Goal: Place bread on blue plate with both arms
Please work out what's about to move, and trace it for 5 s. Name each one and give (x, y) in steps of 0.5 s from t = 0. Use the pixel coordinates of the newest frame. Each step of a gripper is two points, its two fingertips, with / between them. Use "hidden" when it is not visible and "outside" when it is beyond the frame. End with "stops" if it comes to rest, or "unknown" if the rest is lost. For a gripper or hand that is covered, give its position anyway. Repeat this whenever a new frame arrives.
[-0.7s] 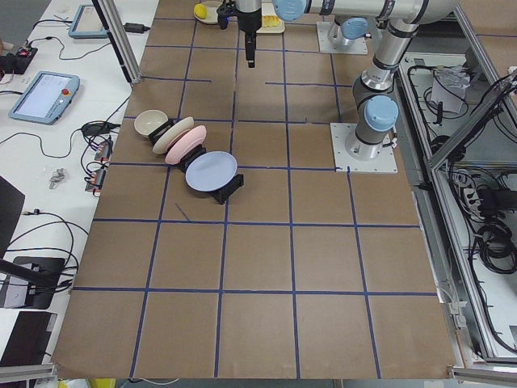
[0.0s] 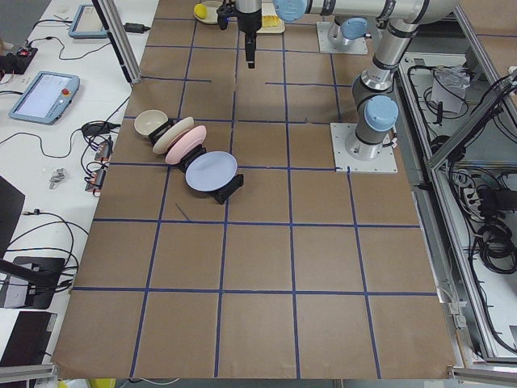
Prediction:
blue plate: (211, 171) (211, 171) (211, 171) (211, 171) (211, 171) (211, 171) (216, 165) (223, 157) (241, 134) (249, 108) (244, 85)
left gripper: (251, 68)/(251, 63) (235, 113)/(233, 108) (218, 158)/(215, 152) (204, 192)/(200, 187) (198, 207)/(193, 201) (199, 204)/(195, 199) (202, 195)/(199, 191) (207, 183)/(204, 179) (226, 157)/(224, 154) (236, 126)/(235, 124) (234, 99)/(233, 96)

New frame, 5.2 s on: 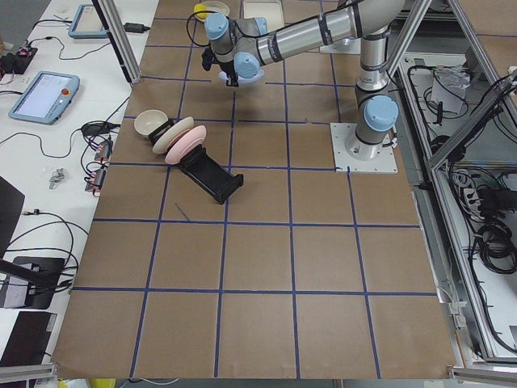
yellow bread: hidden hidden hidden hidden (229, 59) (232, 67) (235, 75) (237, 81) stops
left gripper: (233, 86)/(232, 84) (229, 84)/(228, 82) (235, 81)/(234, 78) (242, 78)/(242, 74) (247, 75)/(247, 70) (249, 72)/(249, 67) stops
right gripper: outside outside outside outside (230, 62)/(230, 57) (233, 70)/(233, 65) (236, 78)/(235, 73) (238, 82)/(237, 76) (234, 65)/(234, 59) outside outside

